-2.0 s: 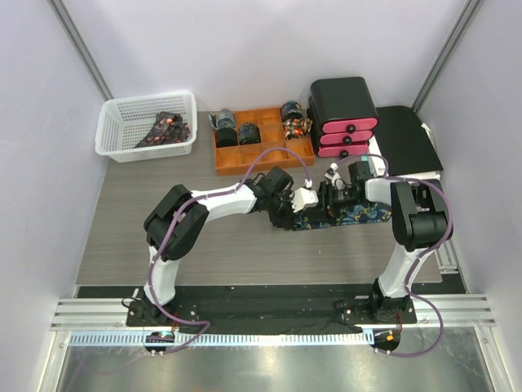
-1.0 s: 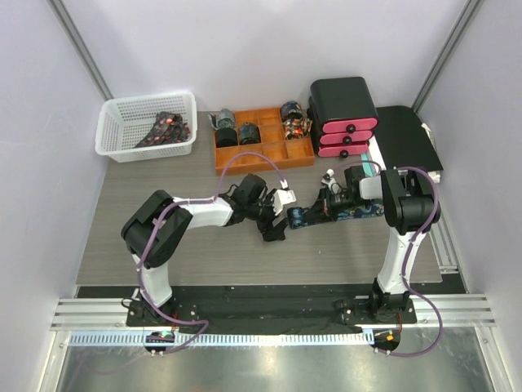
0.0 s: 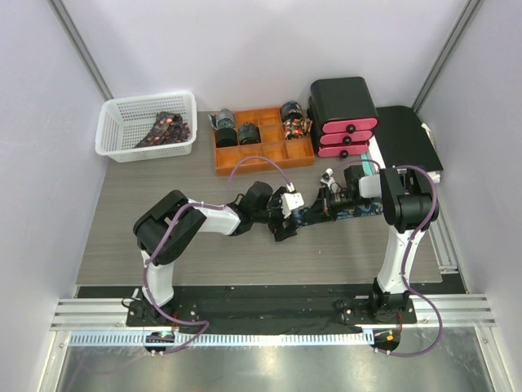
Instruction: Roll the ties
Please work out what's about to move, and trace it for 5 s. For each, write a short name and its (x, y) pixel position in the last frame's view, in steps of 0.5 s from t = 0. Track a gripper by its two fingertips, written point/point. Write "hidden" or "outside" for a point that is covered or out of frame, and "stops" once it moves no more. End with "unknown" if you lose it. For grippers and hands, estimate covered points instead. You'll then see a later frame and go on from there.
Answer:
blue floral tie: (338, 212) (338, 212) (339, 212) (341, 214) (338, 222) (336, 224) (332, 230) (331, 229) (331, 227) stops
robot's left gripper: (290, 210)/(297, 233) (295, 204)/(303, 228) (295, 211)/(301, 228) (297, 218)/(299, 225) (291, 222)/(293, 229) (286, 226)/(288, 232) (283, 225)/(285, 232) (282, 224)/(284, 231) (282, 222)/(285, 229) (282, 223)/(285, 229) (273, 220)/(280, 239)
robot's right gripper: (303, 221)/(304, 221) (303, 221)/(304, 221) (303, 221)/(304, 221) (307, 218)/(309, 221) (314, 223)/(316, 225) (312, 226)/(315, 229) (311, 222)/(313, 224) (310, 220)/(313, 223) (291, 216)/(297, 221) (293, 219)/(293, 219) (300, 223)/(300, 223)

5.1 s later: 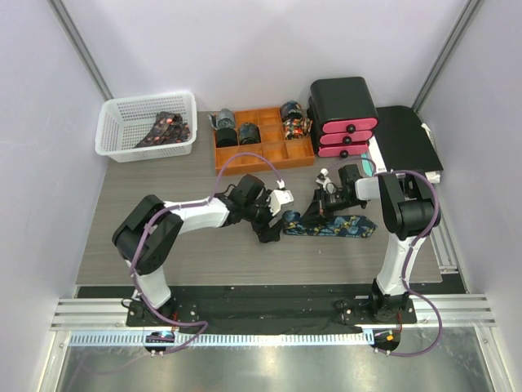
robot's left gripper: (272, 219)/(280, 239) (287, 216)/(291, 237) (292, 223)/(293, 231) (294, 222)/(295, 229) (293, 220)/(295, 232) (287, 212)/(293, 235) (306, 215)/(311, 238) (304, 223)/(306, 234) (300, 221)/(302, 231) (300, 220)/(302, 234) (283, 194)/(292, 220)
robot's right gripper: (301, 223)/(301, 223) (301, 224)/(301, 224) (302, 222)/(304, 223) (306, 211)/(311, 215) (307, 218)/(307, 218) (313, 225)/(313, 225) (313, 225)/(313, 226) (312, 225)/(313, 226) (313, 213)/(319, 219) (313, 221)/(313, 221) (317, 229)/(318, 229)

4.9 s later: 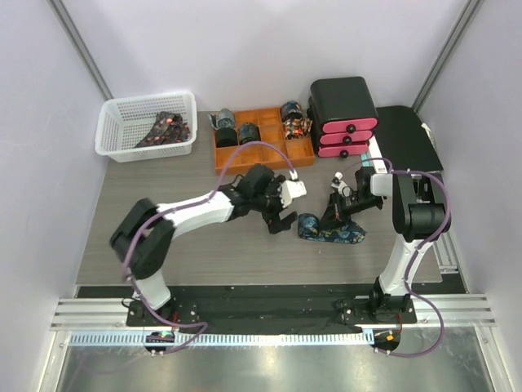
blue floral tie: (329, 230) (326, 232) (322, 232) (321, 232) (323, 231) (323, 232) (322, 233) (319, 236) (317, 237) (317, 238) (323, 236)
robot's left gripper: (283, 203)/(291, 228) (293, 200)/(298, 227) (301, 215)/(302, 236) (300, 226)/(300, 233) (302, 226)/(302, 233) (304, 225)/(304, 232) (300, 224)/(301, 240) (293, 222)/(297, 243) (302, 228)/(303, 240) (304, 230)/(305, 241) (309, 228)/(310, 239)
robot's right gripper: (317, 228)/(318, 229) (314, 231)/(314, 231) (306, 232)/(306, 232) (305, 231)/(305, 231) (308, 226)/(311, 228) (311, 219)/(317, 223) (311, 226)/(311, 226) (312, 232)/(312, 232) (307, 234)/(307, 234) (306, 234)/(306, 234) (323, 222)/(327, 224)

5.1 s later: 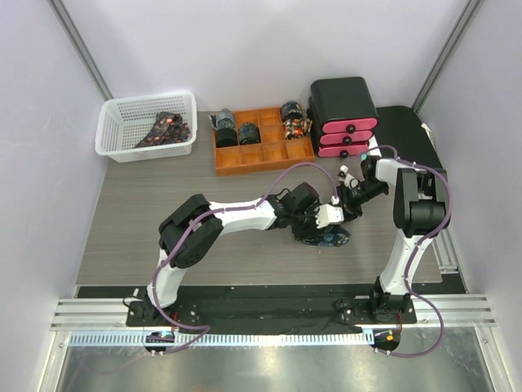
blue floral tie: (325, 235) (325, 233) (322, 232) (320, 231) (319, 231) (318, 231) (315, 232) (315, 233) (313, 230) stops
robot's left gripper: (310, 228)/(311, 238) (308, 225)/(311, 235) (306, 224)/(307, 235) (302, 223)/(304, 233) (302, 222)/(304, 232) (301, 221)/(304, 231) (298, 224)/(301, 233) (297, 222)/(300, 231) stops
robot's right gripper: (327, 223)/(330, 225) (330, 232)/(332, 233) (328, 230)/(330, 231) (324, 228)/(327, 229) (329, 221)/(332, 222) (325, 233)/(327, 233) (324, 235)/(326, 236) (323, 235)/(326, 236) (325, 225)/(327, 226) (324, 237)/(326, 237) (322, 227)/(324, 227)

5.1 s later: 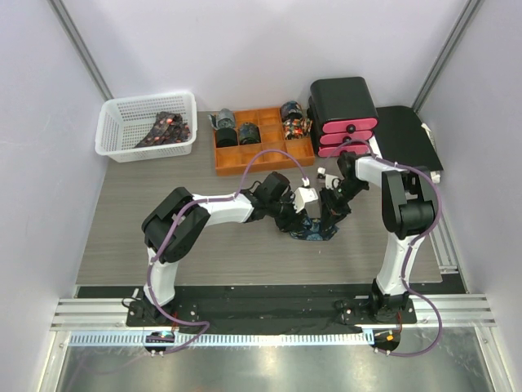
robot's left gripper: (296, 219)/(299, 228) (291, 225)/(294, 234) (291, 228)/(291, 237) (295, 224)/(296, 234) (294, 220)/(296, 230) (295, 219)/(298, 227) (295, 218)/(298, 227) (295, 215)/(299, 224) (296, 215)/(299, 224) (296, 215)/(299, 224) (296, 214)/(301, 229)
robot's right gripper: (321, 228)/(324, 228) (320, 233)/(321, 233) (319, 235)/(321, 235) (319, 233)/(321, 233) (320, 214)/(324, 216) (320, 228)/(322, 229) (319, 225)/(321, 226) (311, 208)/(316, 212) (308, 213)/(313, 216) (310, 218)/(310, 218) (313, 222)/(314, 222)

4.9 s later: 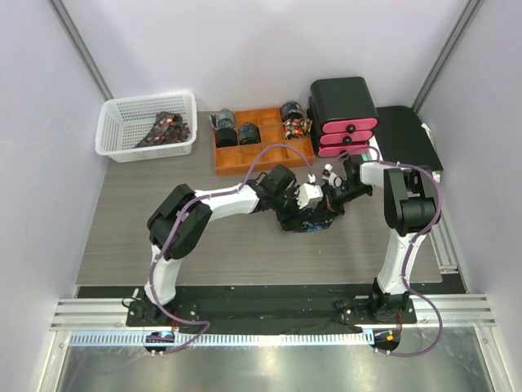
blue floral tie: (312, 220) (313, 221) (315, 223) (315, 225) (315, 225) (314, 226) (312, 227) (310, 229) stops
robot's left gripper: (296, 214)/(300, 228) (297, 211)/(301, 231) (306, 216)/(308, 236) (305, 221)/(305, 230) (303, 221)/(304, 229) (301, 219)/(303, 232) (296, 213)/(302, 233) (305, 215)/(308, 235) (301, 221)/(305, 237) (300, 224)/(302, 233) (298, 225)/(301, 233)
robot's right gripper: (313, 221)/(313, 222) (315, 222)/(315, 223) (316, 225)/(316, 225) (314, 222)/(319, 226) (315, 211)/(323, 218) (314, 220)/(314, 220) (317, 224)/(317, 224) (313, 225)/(313, 225) (310, 226)/(311, 226) (310, 214)/(319, 217) (312, 218)/(327, 230)

